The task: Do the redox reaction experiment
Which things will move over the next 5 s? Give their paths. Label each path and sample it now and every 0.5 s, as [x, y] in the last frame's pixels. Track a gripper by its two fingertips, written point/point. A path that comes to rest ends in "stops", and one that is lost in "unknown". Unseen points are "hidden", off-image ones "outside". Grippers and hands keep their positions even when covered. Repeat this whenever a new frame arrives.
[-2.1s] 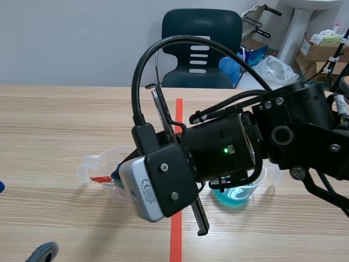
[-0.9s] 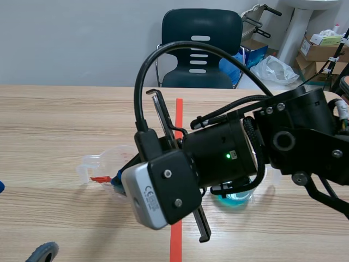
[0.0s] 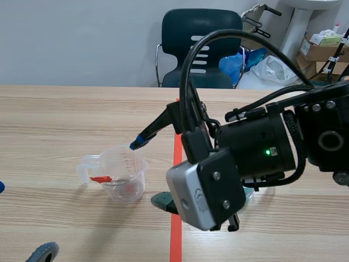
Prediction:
metal strip with red tape tab: [116, 182] [116, 182] [116, 182] [116, 182] [116, 182] [116, 182] [116, 181] [118, 177] [119, 174] [120, 163] [120, 141]
robot's right gripper: [154, 196]/[137, 148] [130, 186]/[115, 135] [111, 183]/[99, 132] [103, 199]/[90, 149] [115, 203]/[105, 158] [113, 191]/[106, 161] [108, 176]/[108, 174] [104, 174]/[103, 172] [112, 165]/[112, 163] [128, 134]/[128, 133] [125, 109]/[126, 108]

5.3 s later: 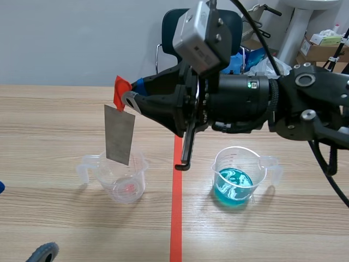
metal strip with red tape tab: [120, 127] [118, 100] [122, 84] [132, 99] [132, 96] stops
robot's right gripper: [132, 92]/[133, 91] [139, 69]/[140, 68] [143, 35]/[144, 34] [147, 56]/[148, 55] [146, 45]/[147, 44] stops

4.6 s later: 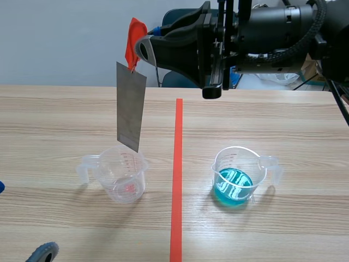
metal strip with red tape tab: [132, 94] [132, 94] [149, 90] [203, 78] [254, 80] [274, 85] [273, 95] [272, 102] [270, 104] [267, 106] [266, 108]
robot's right gripper: [146, 45]/[147, 44] [146, 45]/[147, 44] [163, 40]/[164, 40] [230, 23]/[231, 22] [292, 17]/[292, 16] [321, 28]/[321, 27] [320, 40]/[320, 39] [299, 54]/[299, 53] stops

